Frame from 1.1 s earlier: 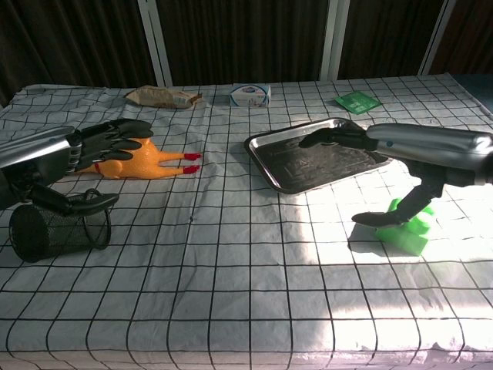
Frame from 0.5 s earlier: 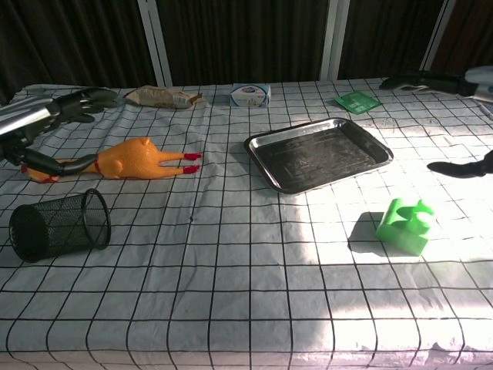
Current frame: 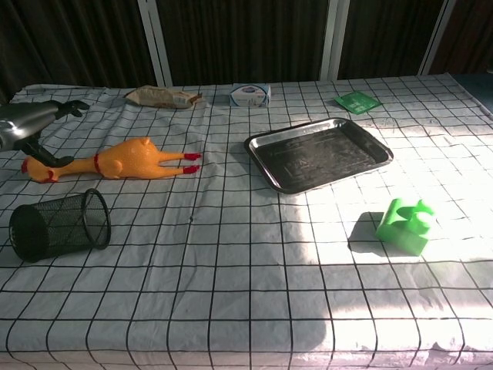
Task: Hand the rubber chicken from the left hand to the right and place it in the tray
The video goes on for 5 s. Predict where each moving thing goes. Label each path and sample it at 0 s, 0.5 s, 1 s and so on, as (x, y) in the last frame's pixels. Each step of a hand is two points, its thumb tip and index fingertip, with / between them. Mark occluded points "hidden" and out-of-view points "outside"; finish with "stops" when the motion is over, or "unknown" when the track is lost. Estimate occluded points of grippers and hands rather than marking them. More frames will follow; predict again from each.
orange rubber chicken: (116, 162) (116, 162) (120, 158) (130, 135) (156, 123) (185, 132) (198, 136) (206, 140) (210, 140) (209, 130) (216, 126)
left robot hand: (72, 159)/(89, 107) (85, 176)/(98, 144) (94, 171)/(101, 149) (104, 146)/(106, 125) (127, 135)/(129, 112) (154, 144)/(157, 120) (164, 146)/(166, 122) (166, 147)/(168, 123) (162, 147)/(164, 126) (160, 145)/(163, 123) (162, 143)/(163, 121)
right robot hand: outside outside outside outside (442, 103)/(404, 35) (312, 119)/(285, 57) (240, 140)/(223, 95) (219, 137)/(213, 107) (230, 145)/(221, 106) (227, 150)/(212, 82) (228, 135)/(223, 94)

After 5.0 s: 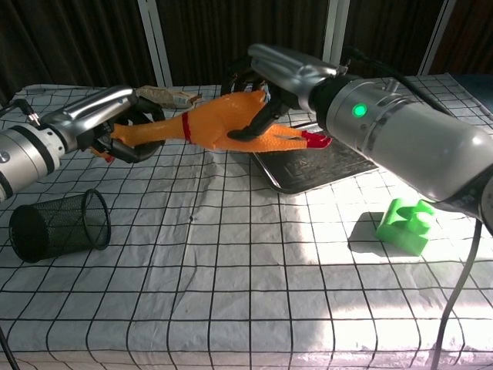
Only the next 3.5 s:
orange rubber chicken: (216, 126) (211, 129) (214, 130) (234, 121) (286, 109) (338, 117) (327, 136) (317, 134)
metal tray: (318, 155) (318, 155) (318, 155) (318, 155) (318, 155) (316, 155) (308, 154) (303, 154)
left robot hand: (162, 143)/(163, 121) (157, 143)/(159, 122) (160, 143)/(161, 121) (146, 134)/(151, 97) (107, 123)/(117, 64) (73, 127)/(81, 67) (75, 134)/(83, 76) (75, 135)/(83, 77)
right robot hand: (228, 135)/(223, 94) (228, 150)/(216, 77) (221, 154)/(209, 95) (238, 131)/(238, 90) (295, 119)/(295, 76) (345, 126)/(338, 90) (342, 148)/(332, 103) (351, 147)/(339, 89)

